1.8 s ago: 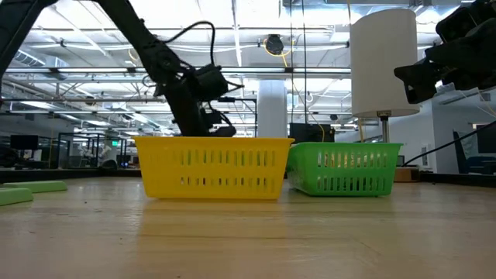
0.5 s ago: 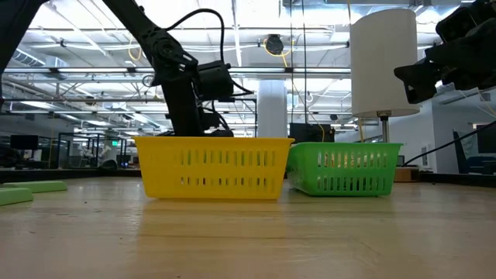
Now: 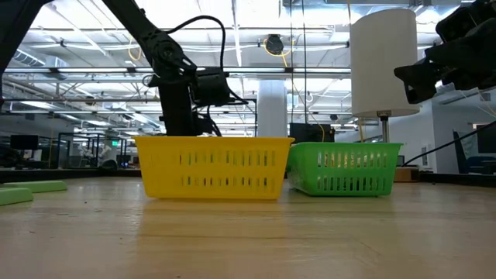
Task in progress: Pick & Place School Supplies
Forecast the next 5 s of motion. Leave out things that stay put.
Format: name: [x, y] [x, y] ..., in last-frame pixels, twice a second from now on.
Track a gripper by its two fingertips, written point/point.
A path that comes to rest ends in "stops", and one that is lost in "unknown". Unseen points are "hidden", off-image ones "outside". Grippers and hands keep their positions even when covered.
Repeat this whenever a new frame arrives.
blue-handled metal tool: hidden hidden hidden hidden hidden hidden [262, 97] [264, 97] [259, 117] [255, 131] [252, 136]
robot's left gripper: [182, 180]/[194, 182] [192, 179]/[199, 180] [194, 180]/[198, 180] [201, 177]/[203, 177] [208, 164]/[211, 164] [220, 122]/[222, 122] [229, 105]/[230, 104] [223, 106]/[223, 105] [217, 127]/[217, 126] [212, 139]/[211, 139] [208, 144]/[207, 143]

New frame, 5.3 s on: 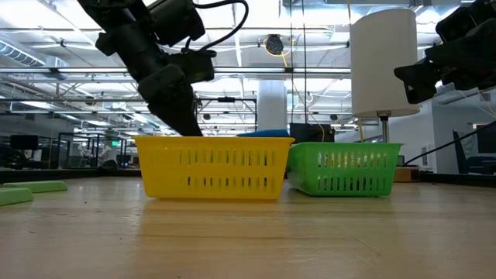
blue-handled metal tool: [250, 138] [248, 139] [247, 139] [240, 148] [242, 146] hidden hidden hidden hidden hidden hidden
robot's left gripper: [207, 145]/[206, 144] [206, 145]/[206, 145] [205, 146]/[205, 145] [202, 156]/[201, 156] [204, 155]/[204, 153] [208, 150]/[208, 147] [174, 138]/[175, 131] [91, 144]/[95, 140] outside outside outside

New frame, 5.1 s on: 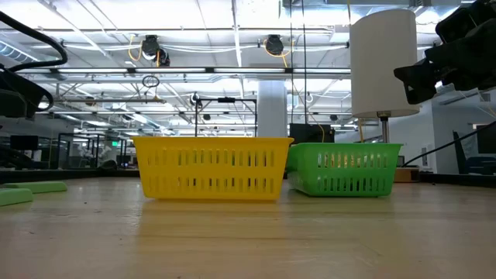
green eraser: hidden hidden hidden [25, 150] [95, 90] [161, 35] [205, 14] [224, 72] [234, 134] [235, 138] [237, 152]
robot's left gripper: outside outside outside [2, 160]/[10, 157] [94, 105]/[98, 98] [181, 6]/outside [211, 3]/outside [227, 73]/[226, 68] [233, 136]/[233, 133] [236, 144]/[236, 141] [237, 142]/[238, 138]

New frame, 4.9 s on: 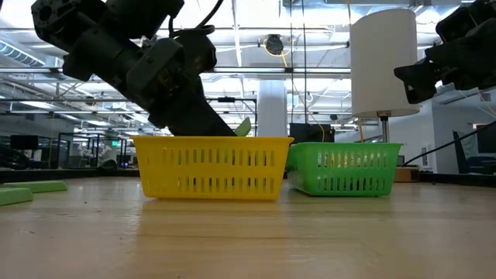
green eraser: [236, 140] [241, 183] stops
robot's left gripper: [237, 142]/[237, 139] [237, 143]/[240, 136] [232, 123]/[233, 105] [137, 130]/[142, 115] [64, 160]/[78, 156] [68, 175]/[77, 173] [71, 175]/[81, 170] [19, 182]/[42, 181] [13, 193]/[40, 196] [19, 197]/[35, 200] [27, 198]/[38, 199]

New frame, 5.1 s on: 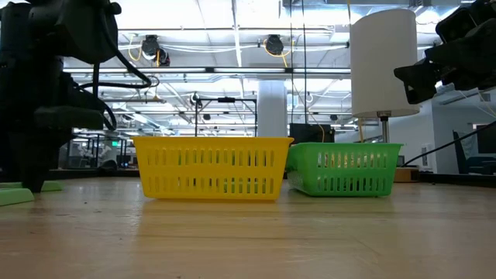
green eraser: [29, 187] [64, 168] [119, 138] [151, 106] [183, 74] [204, 68] [210, 102] [215, 135] [217, 132] [219, 130] [222, 136]
robot's left gripper: [28, 198]/[38, 199] [63, 174]/[71, 173] [117, 145]/[123, 141] [171, 110]/[175, 103] [204, 61]/[204, 53] [211, 73]/[211, 66] [213, 116]/[211, 112] [214, 140]/[212, 138] [221, 131]/[219, 129] stops

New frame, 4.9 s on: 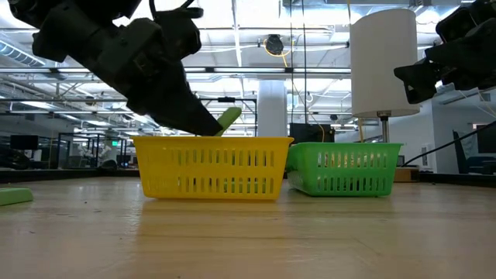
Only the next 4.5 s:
green eraser: [221, 128] [226, 168] [228, 184] stops
robot's left gripper: [221, 131]/[221, 128] [222, 132]/[223, 125] [217, 117]/[219, 87] [80, 67]/outside outside outside outside outside outside outside

